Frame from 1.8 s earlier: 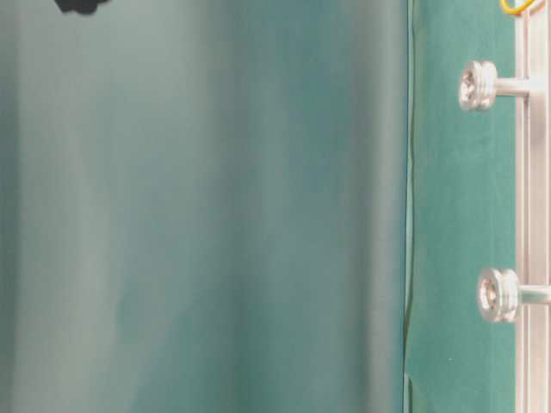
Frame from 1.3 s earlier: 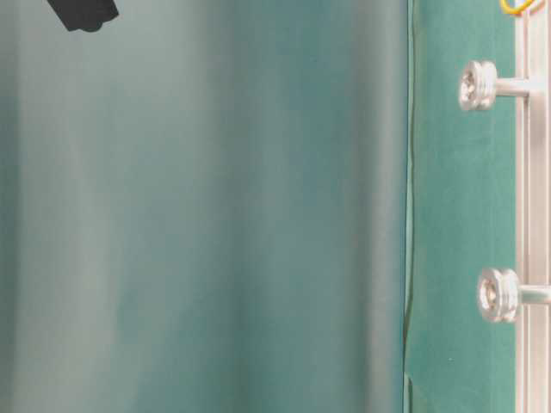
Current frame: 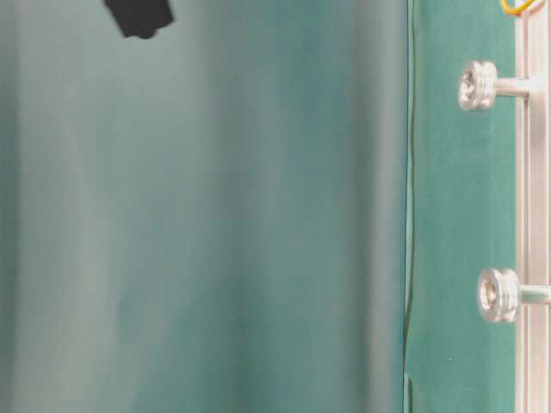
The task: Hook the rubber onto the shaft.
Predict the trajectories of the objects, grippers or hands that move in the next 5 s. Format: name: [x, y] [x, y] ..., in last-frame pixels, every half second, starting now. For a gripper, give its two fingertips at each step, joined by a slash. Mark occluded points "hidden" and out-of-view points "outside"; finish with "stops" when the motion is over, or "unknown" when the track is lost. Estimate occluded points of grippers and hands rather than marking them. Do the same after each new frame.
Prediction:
orange rubber band: [517, 4] [517, 4] [517, 4] [517, 4] [517, 4] [518, 8] [518, 8] [510, 13] [423, 17] [407, 21] [393, 26]

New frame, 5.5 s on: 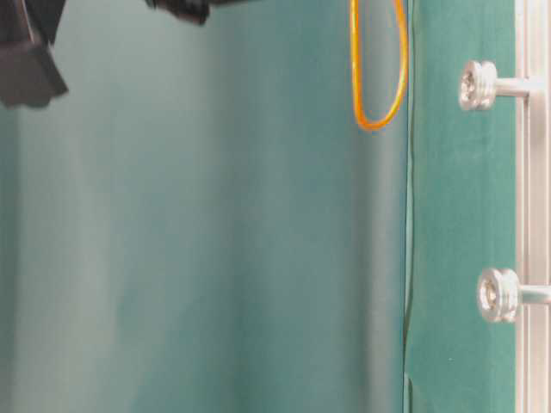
orange rubber band: [379, 30] [381, 45] [386, 52] [401, 52] [429, 56] [431, 57] [433, 58] [438, 57] [447, 53] [456, 50] [458, 53]
black robot gripper: outside [365, 19]/[361, 29] [372, 18]/[367, 29] [389, 19]/[383, 30] [418, 24]/[412, 36] [420, 23]/[415, 35] [423, 21]/[418, 34] [430, 17]/[425, 28] [443, 9]/[438, 16] [456, 0]/[451, 4] [463, 15]/[457, 20]

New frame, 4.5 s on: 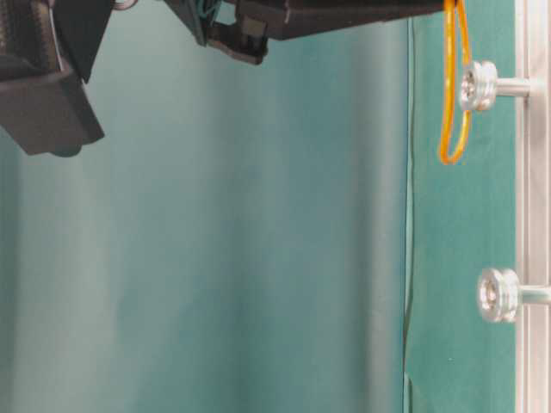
orange rubber band: [456, 50] [458, 53] [459, 56] [461, 58] [457, 84] [454, 109] [452, 144] [453, 172] [459, 179] [465, 185] [471, 192]
black robot gripper: [456, 0]/[451, 3] [463, 15]/[457, 19] [469, 30]/[463, 35] [476, 45]/[469, 51] [464, 97]/[457, 101] [452, 149]/[445, 150] [449, 221]/[443, 219] [447, 273]/[441, 269] [459, 296]/[453, 290] [471, 317]/[465, 310] [484, 335]/[477, 328]

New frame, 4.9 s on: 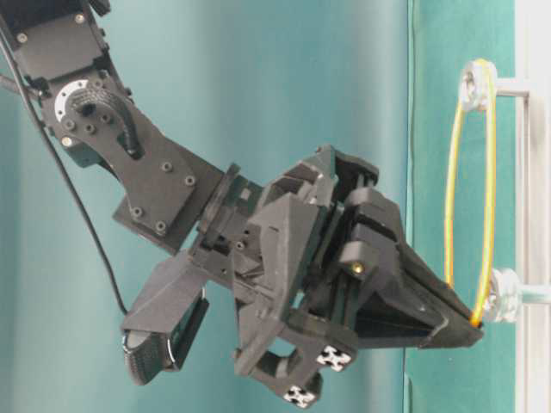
orange rubber band: [470, 191] [478, 194] [484, 194] [490, 194] [493, 194] [500, 192] [499, 191] [497, 190] [496, 190] stops
black robot gripper: [481, 335]/[474, 327] [495, 337]/[488, 329] [509, 336]/[502, 328] [520, 338]/[513, 330] [527, 337]/[520, 329] [542, 303]/[535, 296] [541, 254]/[535, 249] [538, 221]/[532, 216] [537, 211]/[530, 206] [547, 240]/[520, 178] [475, 226]/[460, 169]

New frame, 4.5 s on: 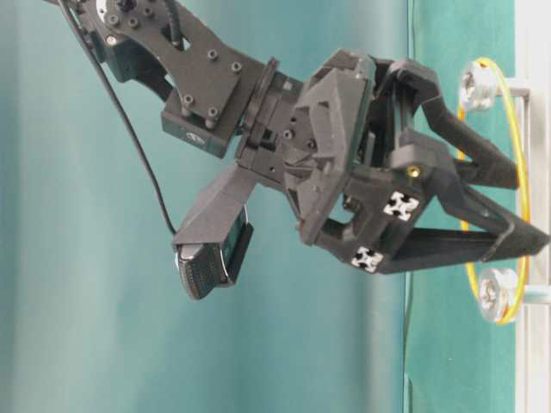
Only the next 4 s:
black robot gripper: [548, 240]/[521, 178] [476, 226]/[461, 169] [403, 213]/[402, 159] [323, 188]/[336, 141] [301, 160]/[310, 128] [323, 123]/[307, 124] [304, 81]/[283, 103] [256, 42]/[245, 71] [210, 3]/[208, 39]

